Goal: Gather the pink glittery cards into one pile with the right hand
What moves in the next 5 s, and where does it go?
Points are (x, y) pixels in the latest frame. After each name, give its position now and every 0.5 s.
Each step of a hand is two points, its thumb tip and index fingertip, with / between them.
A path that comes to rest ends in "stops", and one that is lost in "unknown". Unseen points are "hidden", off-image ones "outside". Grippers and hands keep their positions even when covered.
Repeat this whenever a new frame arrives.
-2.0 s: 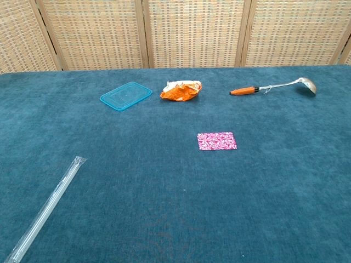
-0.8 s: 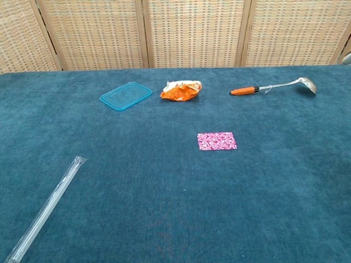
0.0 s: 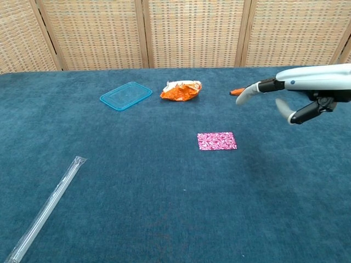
pink patterned card: (217, 141) (217, 141) (217, 141) (217, 141) (218, 147) (221, 161) (221, 170) stops
pink patterned card: (217, 141) (217, 141) (217, 141) (217, 141) (218, 142) (218, 145) (218, 145) (218, 145) (218, 145) (218, 144) (238, 139)
silver five-fingered robot hand: (278, 100)/(238, 103) (253, 118)/(222, 122) (250, 129)/(222, 133) (247, 135)/(222, 139) (251, 144)/(224, 149) (257, 156)/(227, 162) (259, 158)/(226, 165) (259, 137)/(230, 143) (251, 138)/(225, 144) (250, 140)/(224, 145) (274, 135)/(247, 141)

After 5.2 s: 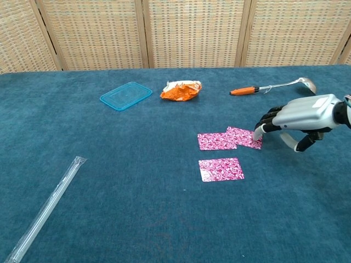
pink patterned card: (244, 138) (247, 137) (247, 137) (249, 137) (261, 139) (267, 140) stops
silver five-fingered robot hand: (282, 134)/(255, 140) (293, 128)/(264, 133) (275, 126)/(248, 132) (276, 132)/(250, 137) (290, 134)/(262, 139) (278, 132)/(259, 127) (253, 142)/(240, 122) (239, 143)/(230, 121) (230, 142)/(223, 120) (230, 145)/(222, 123) (231, 148)/(223, 125)

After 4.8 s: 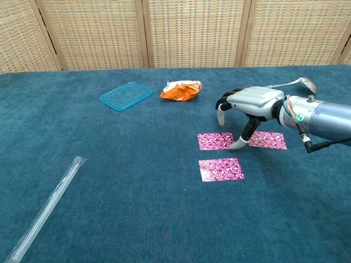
silver five-fingered robot hand: (230, 147)/(222, 125) (232, 149)/(224, 126) (233, 148)/(224, 124) (230, 147)/(220, 124) (228, 149)/(217, 126) (225, 148)/(215, 126) (224, 146)/(215, 125) (226, 149)/(217, 129) stops

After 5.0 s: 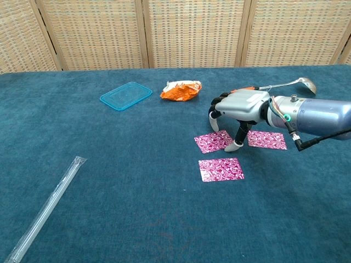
pink patterned card: (214, 141) (214, 142) (213, 136) (228, 124) (249, 126) (266, 132) (271, 135) (273, 139) stops
silver five-fingered robot hand: (225, 150)/(217, 131) (225, 150)/(217, 131) (224, 145)/(217, 127) (241, 131)/(234, 116) (262, 133)/(255, 118) (278, 139)/(273, 124) (283, 143)/(276, 124) (282, 143)/(270, 121) (271, 146)/(256, 121) (255, 162)/(238, 133) (239, 178)/(222, 147)

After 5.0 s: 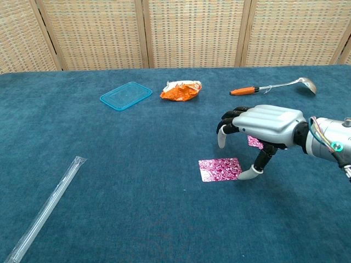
silver five-fingered robot hand: (239, 178)/(222, 147) (231, 181)/(215, 151) (230, 183)/(215, 153) (229, 179)/(213, 149) (227, 174)/(212, 147) (227, 176)/(214, 150) (227, 177)/(213, 151) (226, 176)/(213, 150) (226, 176)/(214, 151) (227, 176)/(215, 153) (229, 175)/(218, 153)

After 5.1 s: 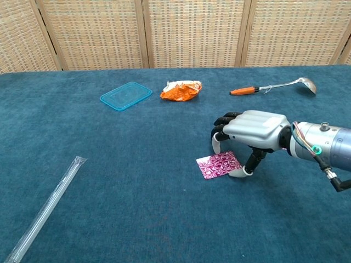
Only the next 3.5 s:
pink patterned card: (219, 165) (222, 156) (246, 131) (269, 127) (271, 134) (270, 140) stops
silver five-fingered robot hand: (229, 174)/(218, 153) (231, 164)/(221, 144) (257, 139)/(247, 121) (278, 135)/(269, 117) (283, 138)/(273, 118) (290, 124)/(284, 103) (302, 105)/(298, 85) outside

